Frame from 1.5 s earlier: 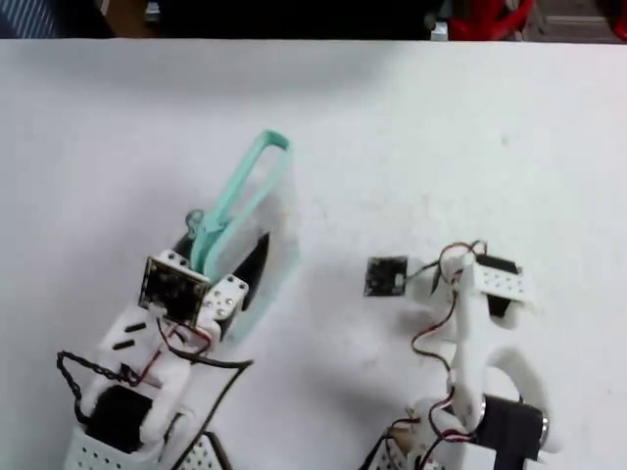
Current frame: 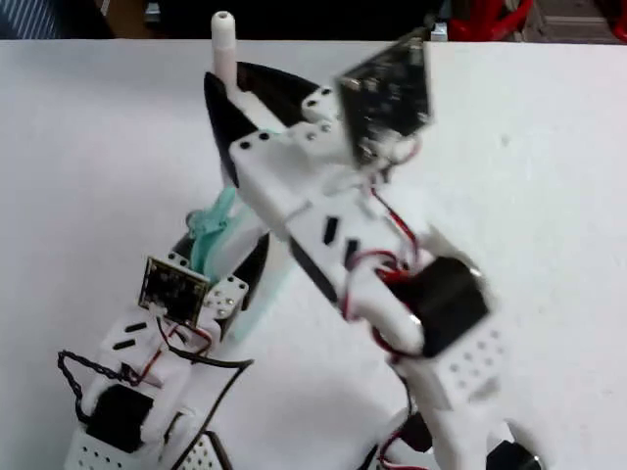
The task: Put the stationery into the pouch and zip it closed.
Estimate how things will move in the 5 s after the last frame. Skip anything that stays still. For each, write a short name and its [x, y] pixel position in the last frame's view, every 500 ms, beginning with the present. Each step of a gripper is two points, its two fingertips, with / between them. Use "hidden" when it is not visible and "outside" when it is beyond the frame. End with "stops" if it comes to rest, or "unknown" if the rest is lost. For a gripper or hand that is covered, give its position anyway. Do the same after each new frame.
clear pouch with teal zipper: [245, 235] [245, 235] [245, 235] [244, 236] [268, 244] [274, 246] [272, 245] [270, 243] [269, 243] [269, 242] [268, 236]
pale pink pen: [227, 103] [242, 164] [258, 226] [255, 241] hidden hidden hidden hidden hidden hidden hidden
left gripper: [200, 224]/[268, 232] [200, 224]/[268, 232] [200, 224]/[268, 232] [206, 226]/[262, 233] [249, 238]/[272, 243] [258, 240]/[275, 245] [258, 239]/[276, 245] [257, 239]/[276, 245] stops
right gripper: [209, 73]/[236, 63] [247, 99]/[299, 74] [284, 125]/[363, 85] [235, 149]/[307, 135] [207, 239]/[263, 204] [222, 259]/[255, 236] [239, 227]/[256, 217] [244, 205]/[258, 198] [245, 205]/[259, 197] [247, 205]/[260, 197] [256, 182]/[270, 175]

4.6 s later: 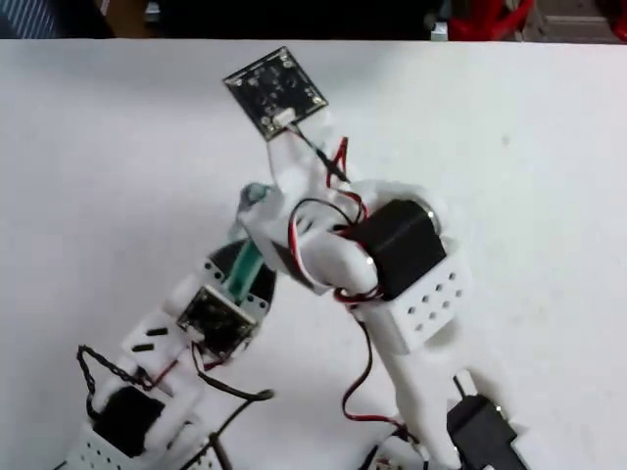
clear pouch with teal zipper: [268, 242] [268, 234] [267, 235] [262, 237] [261, 227] [265, 219] [267, 220] [268, 222] [267, 222] [265, 221] [274, 213]
left gripper: [256, 239]/[273, 246] [253, 235]/[273, 240] [251, 231]/[292, 253] [235, 229]/[269, 255] [233, 229]/[252, 232] [235, 230]/[254, 234] [237, 232]/[255, 236] [238, 233]/[256, 239] [238, 233]/[256, 239] [237, 233]/[255, 238] [217, 231]/[249, 241]
right gripper: [247, 205]/[261, 197] [258, 176]/[272, 169] [255, 170]/[269, 163] [242, 178]/[256, 172] [260, 148]/[274, 142] [299, 112]/[313, 107] [337, 109]/[358, 103] [354, 123]/[388, 113] [287, 170]/[351, 144] [238, 179]/[306, 170] [274, 159]/[291, 158]

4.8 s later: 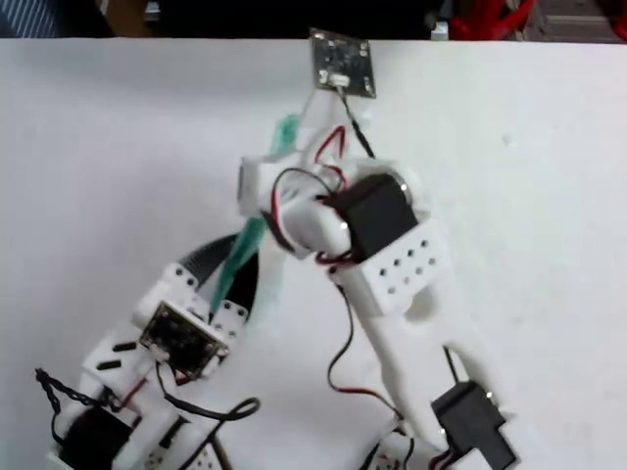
clear pouch with teal zipper: [258, 221] [300, 200] [315, 223] [331, 247] [339, 276] [342, 296] stops
pale pink pen: hidden hidden hidden [328, 258] [329, 283] [330, 310] stops
left gripper: [241, 233]/[258, 239] [180, 227]/[235, 245] [154, 215]/[208, 221] [128, 203]/[180, 197] [142, 199]/[193, 195] [148, 196]/[192, 199] [103, 201]/[141, 204] [69, 259]/[113, 259] [90, 263]/[130, 262] [157, 246]/[183, 248] [187, 276]/[211, 285]
right gripper: [265, 176]/[282, 177] [289, 132]/[305, 129] [338, 159]/[353, 154] [386, 185]/[401, 178] [406, 208]/[422, 198] [416, 213]/[436, 204] [417, 200]/[435, 197] [441, 279]/[452, 276] [449, 319]/[458, 315] [398, 233]/[407, 231] [397, 240]/[407, 238]

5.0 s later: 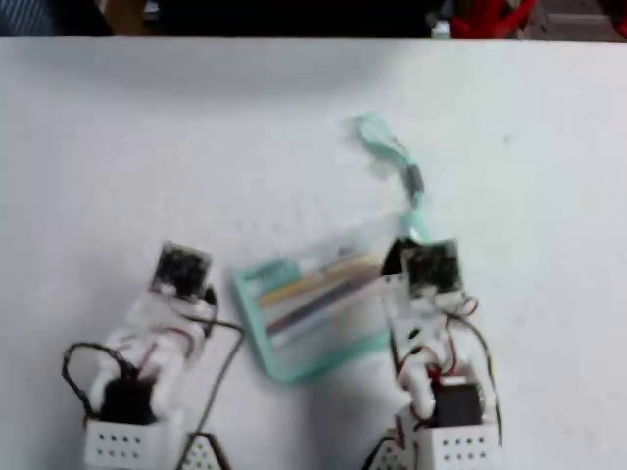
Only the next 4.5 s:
left gripper: [187, 276]/[211, 285] [192, 307]/[215, 317] stops
right gripper: [397, 240]/[407, 238] [387, 314]/[401, 312] [376, 333]/[387, 326] stops

